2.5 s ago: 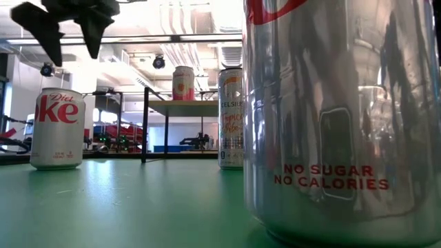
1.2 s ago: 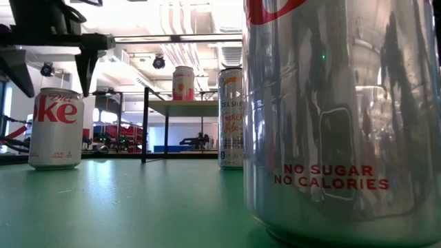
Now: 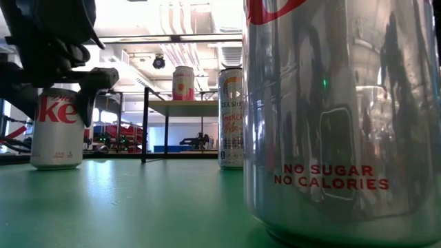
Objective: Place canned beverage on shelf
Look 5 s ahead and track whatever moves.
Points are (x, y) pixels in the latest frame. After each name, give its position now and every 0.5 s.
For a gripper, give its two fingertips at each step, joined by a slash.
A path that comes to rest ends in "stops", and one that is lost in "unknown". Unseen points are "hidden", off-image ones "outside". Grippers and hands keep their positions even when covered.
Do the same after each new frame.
silver Diet Coke can: (59, 129) (91, 103) (131, 68) (162, 58) (176, 68) (183, 76) (185, 76) (185, 76) (186, 76) (187, 76) (194, 74)
robot's left gripper: (52, 131)/(89, 129) (90, 109)/(121, 105) (133, 70)/(158, 65) (165, 61)/(185, 56) (174, 70)/(193, 66) (181, 81)/(199, 76) (182, 80)/(204, 74) (178, 75)/(203, 70) (177, 76)/(204, 71) (178, 82)/(201, 79) (187, 78)/(208, 74)

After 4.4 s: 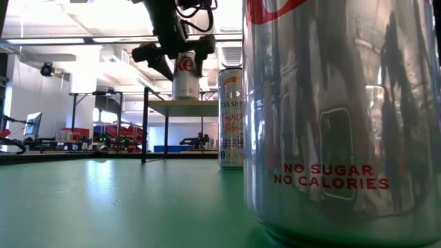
silver Diet Coke can: (186, 76) (193, 75) (206, 76) (212, 80) (216, 84) stops
robot's left gripper: (177, 81)/(202, 78) (185, 79)/(205, 76) (200, 81)/(220, 78) (204, 83)/(224, 80) (207, 87)/(226, 85) (203, 90)/(221, 89) (204, 91)/(223, 89) (204, 91)/(228, 89) (192, 78)/(221, 77) (153, 67)/(192, 66) (24, 38)/(97, 40)

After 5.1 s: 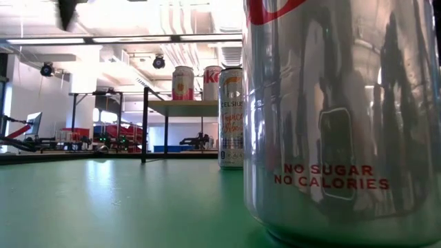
pink and white Spindrift can: hidden hidden hidden hidden hidden (26, 90) (138, 82) (164, 111) (172, 127) (171, 129) (169, 130)
robot's left gripper: outside/(64, 35) outside outside outside outside outside/(50, 65) (133, 75)/(160, 70) (153, 104)/(178, 101) (160, 120)/(186, 120) (160, 120)/(193, 118) (149, 120)/(191, 116)

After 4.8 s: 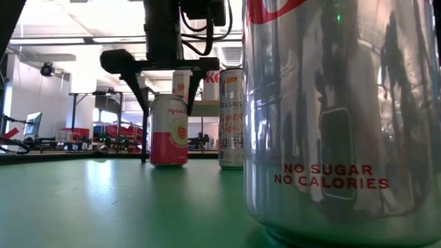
pink and white Spindrift can: (169, 130) (168, 130) (168, 130) (168, 130) (172, 96) (176, 70) (177, 70) (177, 71) (176, 75) stops
robot's left gripper: (153, 118)/(191, 116) (153, 121)/(193, 115) (154, 127)/(193, 122) (152, 130)/(187, 127) (164, 108)/(194, 107) (173, 59)/(201, 56) (173, 68)/(198, 65) (168, 71)/(191, 69) (166, 75)/(189, 74) (168, 79)/(190, 78) (160, 76)/(190, 75)

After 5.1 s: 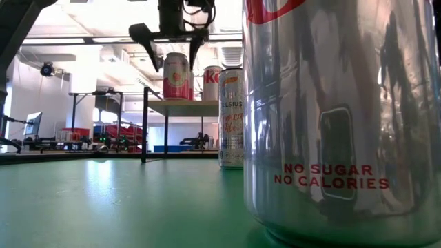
tall slim Celsius can: (237, 118) (237, 118) (237, 118) (237, 118) (237, 118) (240, 107) (247, 82) (248, 70) (246, 66) (243, 64) (242, 68)
robot's left gripper: (160, 74)/(191, 72) (165, 53)/(202, 45) (192, 54)/(235, 38) (221, 77)/(266, 66) (214, 95)/(258, 93) (226, 92)/(252, 91) (235, 68)/(262, 64) (236, 30)/(257, 22) (241, 34)/(258, 28) (238, 47)/(252, 43) (237, 51)/(250, 47)

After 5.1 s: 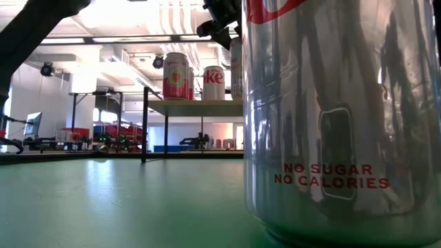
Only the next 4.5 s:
tall slim Celsius can: (242, 69) (241, 71) (241, 71) (241, 71) (241, 71) (245, 70) (245, 71) (245, 74) (244, 76) (243, 79)
robot's left gripper: (237, 52)/(250, 47) (236, 55)/(250, 50) (235, 57)/(253, 50) (231, 61)/(257, 51) (233, 67)/(255, 61) (237, 65)/(253, 61) (236, 61)/(253, 57) (235, 69)/(251, 66) stops

